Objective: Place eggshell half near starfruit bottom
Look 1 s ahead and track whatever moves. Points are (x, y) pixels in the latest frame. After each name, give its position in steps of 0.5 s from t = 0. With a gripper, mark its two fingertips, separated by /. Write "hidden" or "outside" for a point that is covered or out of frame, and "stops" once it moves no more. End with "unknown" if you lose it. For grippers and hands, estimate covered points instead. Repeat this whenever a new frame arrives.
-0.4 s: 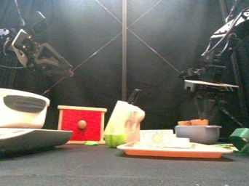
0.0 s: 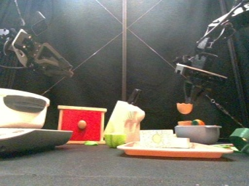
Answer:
orange eggshell half: (184, 108) (130, 78) (107, 107)
left gripper: (73, 73)/(71, 75) (88, 69)/(86, 71) (86, 69)/(84, 71)
right gripper: (186, 105)/(190, 106) (134, 76)/(137, 78) (112, 104)/(116, 106)

